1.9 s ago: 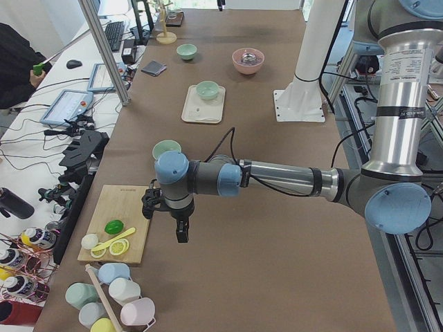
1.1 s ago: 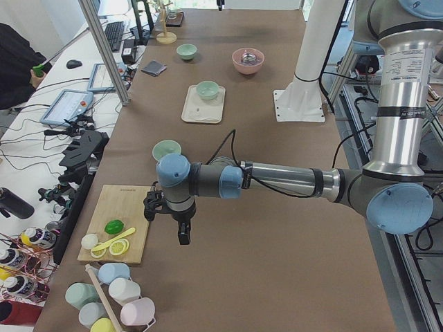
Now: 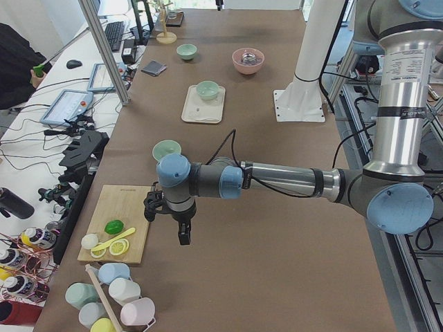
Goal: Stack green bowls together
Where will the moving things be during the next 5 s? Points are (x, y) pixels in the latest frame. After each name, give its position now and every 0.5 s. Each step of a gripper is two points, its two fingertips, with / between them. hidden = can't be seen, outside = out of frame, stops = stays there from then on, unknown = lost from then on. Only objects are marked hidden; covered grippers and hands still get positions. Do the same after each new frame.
robot's left gripper: (187, 241)/(189, 216) (187, 240)/(188, 216) (187, 241)/(188, 216) (186, 240)/(188, 216) (184, 237)/(186, 213) (168, 205)/(175, 184) (165, 178)/(173, 159) (168, 169)/(174, 152) (164, 169)/(169, 153) (166, 170)/(171, 156) (168, 169)/(172, 158)
robot's right gripper: (219, 11)/(222, 5) (218, 10)/(221, 5) (218, 10)/(221, 5) (217, 10)/(219, 4) (215, 9)/(218, 4) (207, 11)/(209, 6) (200, 21)/(200, 16) (200, 29)/(198, 24) (197, 30)/(196, 25) stops

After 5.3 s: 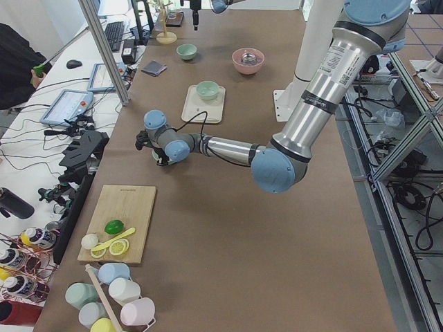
light green bowl: (167, 151) (167, 151) (167, 151) (167, 150) (169, 149) (167, 142) (163, 132) (160, 122) (160, 121) (160, 120) (166, 114)
robot's left gripper: (166, 164)/(167, 161) (166, 163)/(166, 162) (164, 167)/(167, 158) (165, 167)/(168, 159) (168, 162)/(169, 160) (164, 157)/(164, 156) (160, 140)/(161, 140) (160, 133)/(160, 132) (160, 131)/(160, 130) (160, 131)/(160, 130) (164, 125)/(164, 124)
robot's right gripper: (196, 31)/(195, 26) (196, 31)/(195, 26) (196, 31)/(195, 26) (195, 32)/(194, 27) (195, 32)/(194, 27) (195, 32)/(194, 27) (196, 35)/(195, 31) (189, 35)/(188, 31) (182, 37)/(183, 32) (187, 48)/(188, 42) (190, 50)/(191, 45)

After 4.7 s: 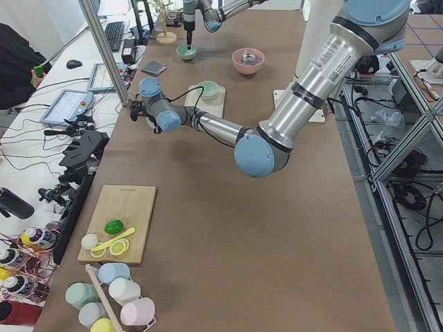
light green bowl: (161, 120) (168, 111) (176, 102) (184, 95) (193, 89) (201, 84) (204, 85) (206, 87) stops
light green bowl: (186, 51) (186, 51) (186, 51) (186, 50) (185, 47) (185, 45) (184, 43) (183, 42) (183, 42) (180, 41) (178, 41)
robot's left gripper: (160, 131)/(160, 130) (168, 119)/(168, 119) (180, 108)/(180, 107) (184, 102)/(184, 101) (193, 94)/(193, 93) (203, 93)/(203, 92) (208, 92)/(208, 91) (208, 91)/(208, 91) (206, 91)/(206, 90) (205, 96)/(205, 85) (196, 96)/(195, 81)
robot's right gripper: (189, 49)/(190, 44) (191, 50)/(192, 45) (190, 50)/(191, 45) (191, 47)/(191, 46) (190, 46)/(190, 46) (186, 41)/(186, 41) (184, 39)/(185, 38) (184, 38)/(184, 38) (184, 38)/(184, 38) (183, 37)/(183, 37) (179, 39)/(179, 39)

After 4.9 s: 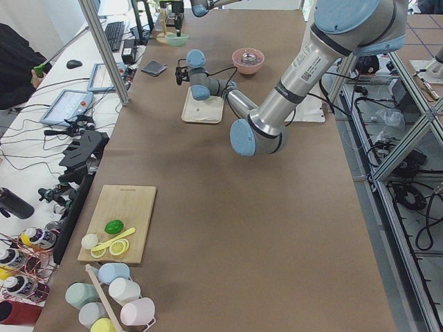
light green bowl: (176, 39) (185, 52) (194, 65) (201, 76) (204, 79) (205, 81) (206, 84) stops
robot's left gripper: (198, 96)/(197, 80) (185, 104)/(183, 87) (181, 108)/(178, 91) (181, 108)/(178, 92) (181, 108)/(178, 92) (181, 108)/(178, 92) (181, 108)/(178, 92) (180, 108)/(178, 92) (173, 109)/(171, 92) (141, 142)/(147, 124) (145, 198)/(151, 178)
robot's right gripper: (179, 37)/(179, 37) (187, 56)/(187, 56) (197, 68)/(197, 68) (201, 72)/(201, 72) (204, 75)/(204, 75) (205, 75)/(205, 75) (206, 80)/(206, 79) (202, 75)/(202, 73) (190, 60)/(191, 57) (186, 38)/(185, 32) (199, 13)/(197, 5)

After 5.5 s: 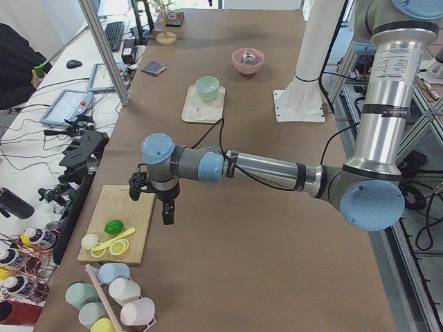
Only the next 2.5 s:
robot's left gripper: (170, 222)/(172, 199) (177, 231)/(177, 207) (178, 234)/(178, 210) stops

